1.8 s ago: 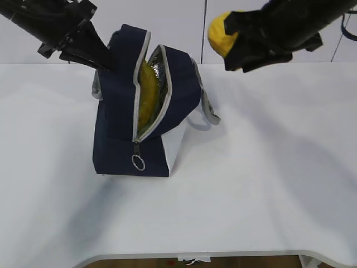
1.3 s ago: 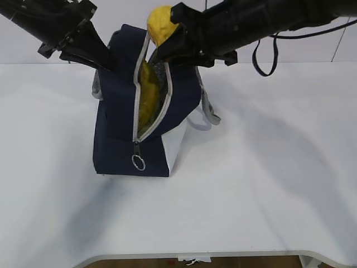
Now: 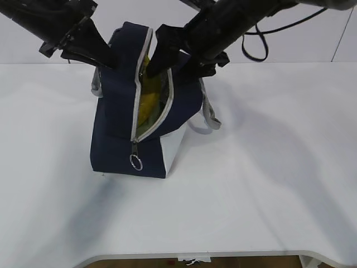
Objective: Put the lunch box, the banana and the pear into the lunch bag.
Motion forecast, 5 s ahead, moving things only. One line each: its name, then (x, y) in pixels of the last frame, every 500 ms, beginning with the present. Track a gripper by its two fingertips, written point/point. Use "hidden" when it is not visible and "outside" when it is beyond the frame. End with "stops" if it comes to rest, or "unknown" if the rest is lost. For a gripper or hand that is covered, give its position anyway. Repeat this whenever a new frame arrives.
navy lunch bag: (142, 103) (142, 103) (143, 103) (156, 100) (201, 92) (208, 90) (206, 96) (205, 102) (204, 106) stops
yellow banana: (147, 94) (148, 93) (148, 91) (163, 88) (209, 78) (214, 82) hidden hidden hidden hidden hidden
robot's left gripper: (114, 64)/(114, 64) (114, 64)/(114, 64) (114, 64)/(114, 64) (132, 67)/(133, 66) (170, 60)/(171, 60) (174, 58)/(174, 57) (175, 66)/(181, 62) (169, 67)/(188, 53) (128, 69)/(150, 64) (106, 46)/(129, 43) (105, 44)/(128, 41)
robot's right gripper: (152, 74)/(175, 81) (187, 80)/(213, 80) (185, 91)/(201, 92) (201, 83)/(202, 83) (238, 43)/(238, 43) (233, 49)/(234, 49) (217, 57)/(238, 56) (222, 33)/(246, 32) outside (247, 14)/(271, 12) (242, 74)/(263, 67)

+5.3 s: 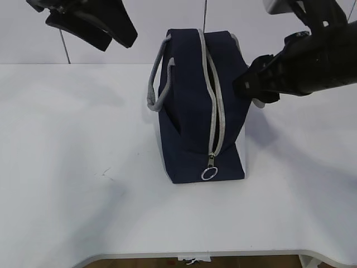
robot's left gripper: (108, 44)/(130, 40) (110, 43)/(132, 39) (110, 43)/(132, 39) (111, 43)/(132, 39) (113, 43)/(134, 38) (114, 43)/(135, 38) (116, 42)/(138, 36) (116, 42)/(138, 36) stops
robot's right gripper: (235, 89)/(254, 82) (230, 146)/(249, 135) (213, 153)/(234, 141) (203, 188)/(222, 174) (202, 191)/(220, 180) (205, 183)/(224, 173) (194, 188)/(212, 175) (197, 186)/(215, 174) (196, 185)/(214, 174) (192, 185)/(210, 173) (200, 182)/(217, 173)

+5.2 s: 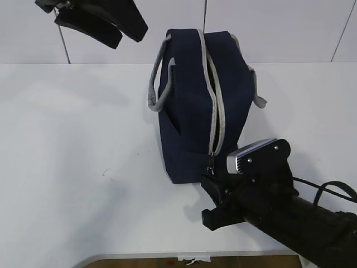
navy lunch bag: (204, 106) (204, 106) (204, 106) (204, 105) (204, 105) (203, 105) (200, 101) (197, 97) (195, 94) stops
robot's left gripper: (119, 41)/(141, 34) (119, 41)/(141, 34) (121, 40)/(142, 33) (122, 40)/(143, 32) (122, 40)/(144, 32) (122, 40)/(143, 32) (123, 40)/(143, 32) (122, 40)/(142, 33) (121, 75)/(141, 76) (114, 121)/(129, 122) (118, 97)/(130, 99)
robot's right gripper: (203, 181)/(215, 175) (204, 180)/(214, 176) (205, 181)/(215, 177) (210, 179)/(210, 179) (212, 176)/(212, 176) (219, 155)/(219, 155) (216, 134)/(216, 134) (202, 101)/(202, 101) (198, 73)/(198, 73) (202, 67)/(202, 67) (203, 67)/(203, 67)

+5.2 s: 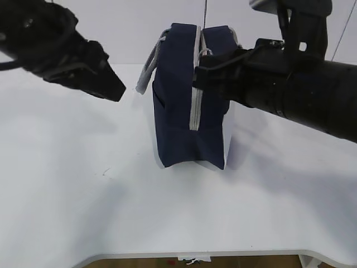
robot's left gripper: (110, 96)/(122, 99) (107, 126)/(118, 132) (129, 127)/(140, 134) (161, 135)/(169, 145) (157, 108)/(174, 123) (164, 87)/(184, 102) (176, 83)/(188, 91) (181, 84)/(181, 85) (177, 82)/(178, 83) (179, 91)/(179, 92) (175, 92)/(175, 93)
robot's right gripper: (203, 67)/(203, 67) (204, 67)/(204, 67) (204, 67)/(204, 67) (204, 68)/(204, 68) (204, 68)/(204, 68) (204, 68)/(204, 68) (204, 68)/(204, 68) (202, 60)/(202, 60) (198, 42)/(198, 42) (199, 33)/(199, 33) (190, 29)/(190, 29)

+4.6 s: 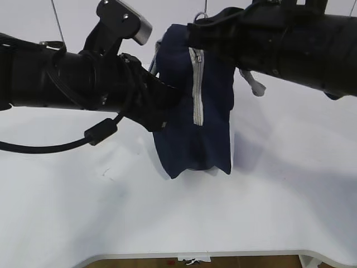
navy lunch bag: (195, 98) (192, 100) (192, 102) (195, 103) (198, 102) (199, 101) (196, 105) (193, 109) (195, 110) (198, 113) (197, 117)
robot's left gripper: (179, 92)/(180, 92) (175, 93)/(175, 93) (177, 100)/(177, 100) (174, 94)/(174, 94) (176, 95)/(176, 95) (176, 95)/(176, 96) (175, 101)/(175, 101) (171, 115)/(171, 115) (171, 116)/(172, 116) (170, 103)/(180, 111) (160, 118)/(172, 126)
robot's right gripper: (198, 31)/(198, 31) (189, 30)/(189, 30) (194, 21)/(194, 21) (219, 17)/(219, 17) (218, 7)/(218, 7) outside (208, 0)/(208, 0) (206, 14)/(206, 14) (203, 24)/(203, 24) (201, 29)/(201, 29) (200, 32)/(200, 32)

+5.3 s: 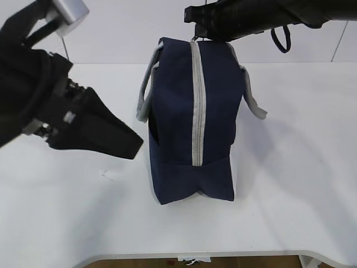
navy lunch bag: (195, 118) (195, 119) (195, 120) (195, 120) (195, 122) (194, 121) (192, 119) (190, 114) (188, 108) (187, 108) (178, 112)
robot's left gripper: (131, 138)/(141, 144) (84, 78)/(101, 74) (125, 48)/(145, 42) (147, 51)/(166, 44) (159, 66)/(174, 59) (167, 51)/(167, 51) (167, 54)/(167, 54) (164, 44)/(164, 44) (176, 35)/(176, 35) (181, 29)/(181, 29) (177, 26)/(177, 26)
robot's right gripper: (200, 32)/(200, 32) (200, 34)/(200, 34) (199, 35)/(199, 35) (199, 35)/(199, 35) (199, 35)/(199, 35) (199, 35)/(199, 35) (197, 25)/(197, 25) (197, 18)/(197, 18) (209, 20)/(209, 20) (222, 36)/(222, 36) (217, 56)/(217, 56)

